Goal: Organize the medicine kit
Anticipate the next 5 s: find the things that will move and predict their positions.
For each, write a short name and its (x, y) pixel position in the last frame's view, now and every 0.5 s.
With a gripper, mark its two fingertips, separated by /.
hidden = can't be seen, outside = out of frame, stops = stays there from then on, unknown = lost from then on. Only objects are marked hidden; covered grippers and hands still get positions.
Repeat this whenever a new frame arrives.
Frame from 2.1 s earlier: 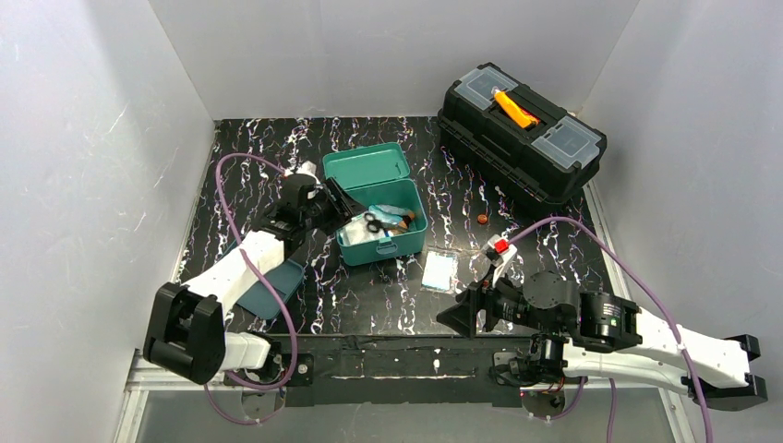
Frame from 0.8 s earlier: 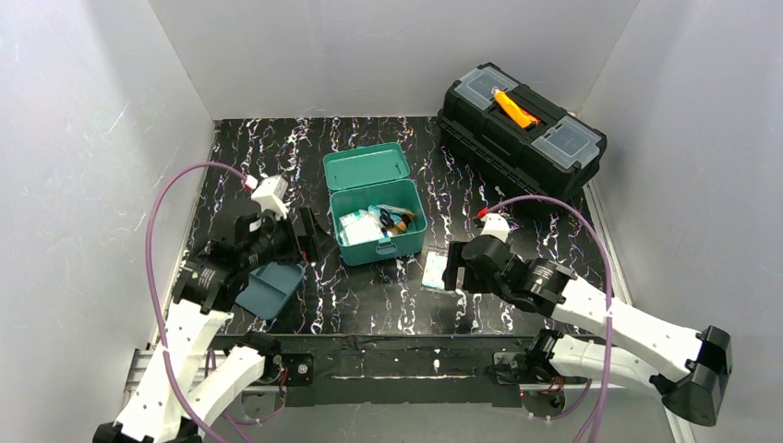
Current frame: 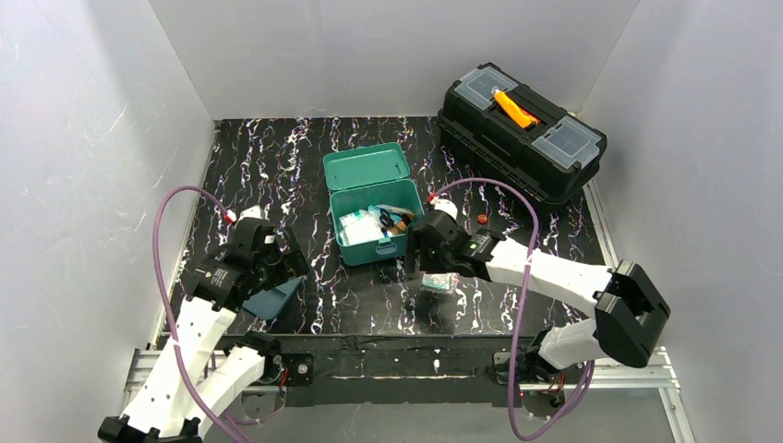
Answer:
blue divided tray: (269, 286) (269, 286) (268, 286) (272, 283) (272, 266) (285, 273) (302, 291) (332, 304) (356, 300) (368, 293) (373, 292)
robot's left gripper: (272, 276)/(307, 264) (277, 275)/(310, 258) (281, 275)/(311, 257) (301, 263)/(305, 261) (310, 268)/(310, 268) (320, 284)/(320, 284) (334, 320)/(335, 320) (367, 339)/(367, 340) (376, 335)/(377, 335) (362, 322)/(379, 339) (347, 301)/(376, 325)
robot's right gripper: (405, 264)/(435, 265) (395, 236)/(425, 238) (397, 224)/(427, 226) (416, 232)/(445, 234) (432, 242)/(460, 245) (443, 245)/(470, 248) (444, 256)/(471, 257) (443, 260)/(471, 259) (450, 264)/(481, 265) (446, 264)/(477, 269) (441, 269)/(469, 275)

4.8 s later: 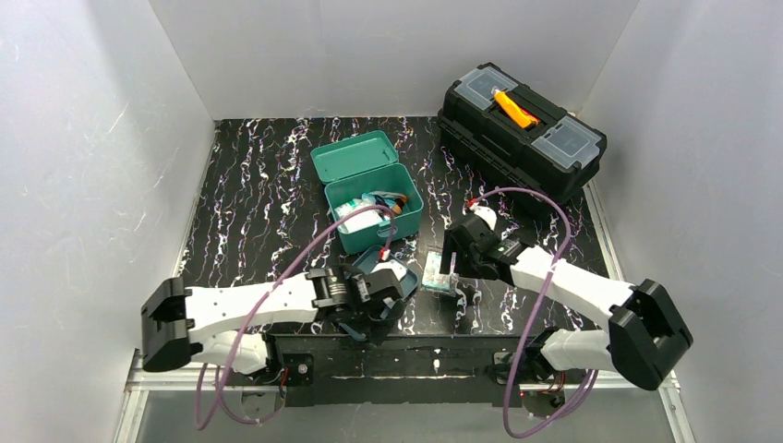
clear packet with white pad: (439, 270) (439, 270) (440, 270) (438, 270) (427, 275) (400, 280) (371, 281) (362, 286) (356, 284) (363, 280) (364, 280)
robot's left gripper: (358, 315)/(381, 336) (340, 295)/(370, 319) (323, 288)/(354, 310) (313, 287)/(344, 309) (308, 285)/(340, 305) (298, 284)/(331, 300) (296, 284)/(330, 299) (295, 284)/(328, 298) (296, 284)/(329, 299) (301, 285)/(336, 301) (344, 284)/(352, 287)
robot's right gripper: (444, 266)/(474, 271) (442, 270)/(467, 275) (447, 266)/(447, 266) (449, 269)/(449, 269) (436, 276)/(436, 276) (401, 277)/(401, 277) (381, 277)/(381, 277) (375, 280)/(375, 280) (366, 274)/(372, 279) (376, 270)/(387, 278) (414, 283)/(424, 287)

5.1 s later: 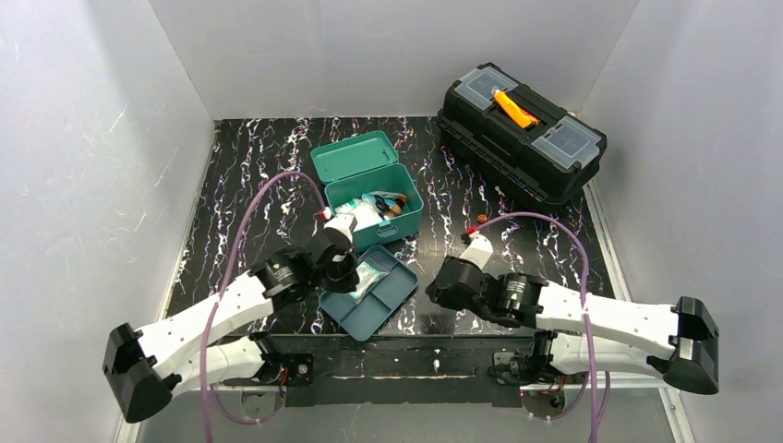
robot's left gripper: (360, 278)/(360, 278) (370, 281)/(370, 281) (371, 282)/(371, 282) (369, 283)/(369, 283) (353, 276)/(368, 279) (320, 260)/(352, 272) (288, 265)/(322, 276) stops
robot's right gripper: (427, 288)/(436, 291) (438, 292)/(446, 295) (439, 293)/(447, 295) (439, 292)/(451, 295) (451, 266)/(466, 270) (461, 236)/(491, 244) (468, 217)/(495, 224) (469, 219)/(493, 226) (473, 217)/(495, 225) (474, 216)/(491, 222) (474, 214)/(489, 219)

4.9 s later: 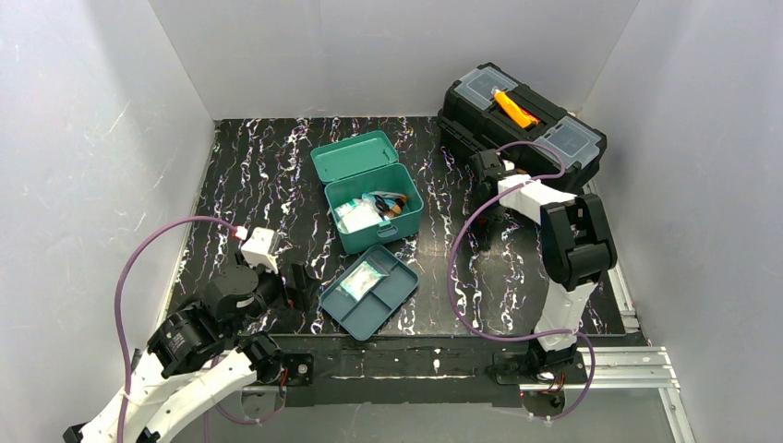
robot's right gripper: (475, 216)/(491, 221) (477, 215)/(485, 217) (474, 217)/(483, 219) (449, 225)/(459, 226) (421, 259)/(430, 257) (403, 281)/(411, 277) (392, 285)/(400, 280) (388, 289)/(399, 281) (388, 284)/(404, 274) (390, 271)/(412, 258) (380, 291)/(399, 277)

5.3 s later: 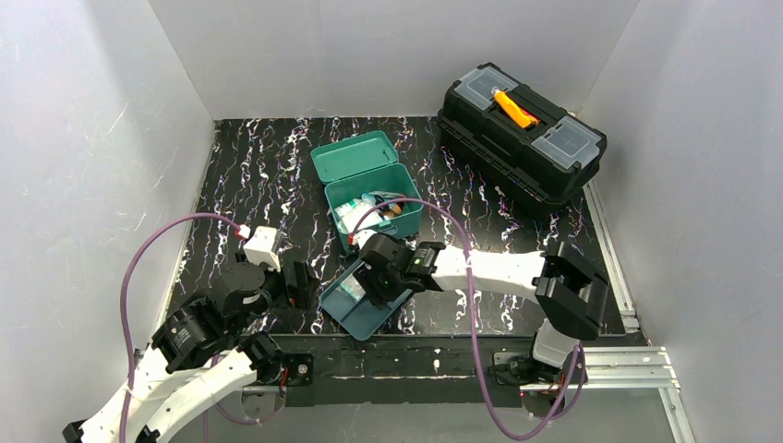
blue divided tray: (368, 292) (368, 292) (368, 292) (372, 299) (385, 305) (405, 295) (413, 262) (396, 221) (379, 199) (372, 193) (372, 193)
clear packet with white pad: (361, 280) (361, 280) (361, 281) (365, 288) (378, 293) (398, 282) (406, 249) (393, 205) (375, 180) (368, 175) (370, 175)
small round orange tin: hidden (396, 290) hidden hidden hidden hidden hidden (433, 219) (418, 208) (405, 203) (404, 204)
robot's right gripper: (371, 302)/(387, 289) (367, 298)/(380, 288) (372, 298)/(379, 292) (373, 298)/(373, 298) (398, 311)/(398, 311) (422, 299)/(422, 299) (422, 256)/(422, 256) (404, 212)/(404, 212) (380, 190)/(380, 190) stops

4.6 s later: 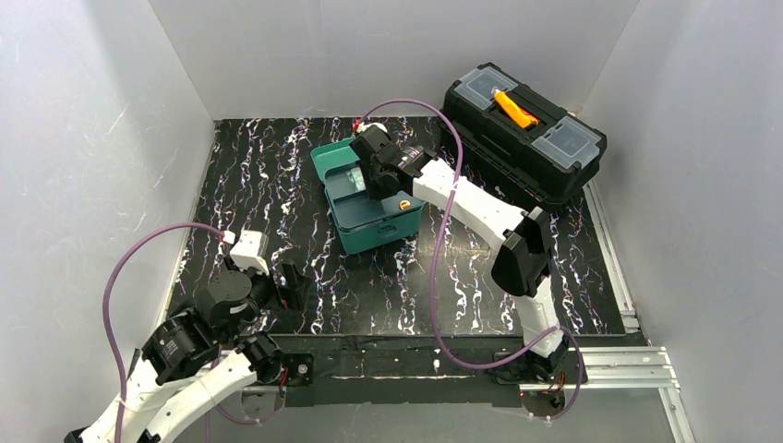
green medicine box: (367, 193) (367, 193) (367, 193) (368, 194) (371, 200) (386, 224) (394, 233) stops
blue divided tray: (372, 193) (372, 192) (373, 197) (373, 202) (376, 211) (390, 237) (395, 246) stops
clear packet with white pad: (368, 176) (370, 175) (370, 181) (372, 187) (376, 195) (390, 223) hidden hidden hidden (401, 229) (401, 229)
small round orange tin: (404, 204) (404, 203) (403, 209) (403, 212) (408, 220) (420, 252) (422, 267) stops
robot's left gripper: (277, 269)/(312, 277) (277, 270)/(312, 278) (276, 270)/(311, 278) (276, 270)/(311, 278) (274, 270)/(310, 278) (274, 270)/(311, 276) (291, 275)/(326, 279) (318, 277)/(352, 281) (334, 272)/(367, 274) (334, 261)/(364, 262) (340, 252)/(360, 253)
robot's right gripper: (376, 194)/(376, 194) (377, 191)/(377, 191) (376, 198)/(376, 198) (376, 204)/(376, 204) (380, 215)/(380, 215) (395, 248)/(395, 248) (395, 255)/(405, 256) (417, 230)/(440, 232) (441, 231)/(466, 232) stops

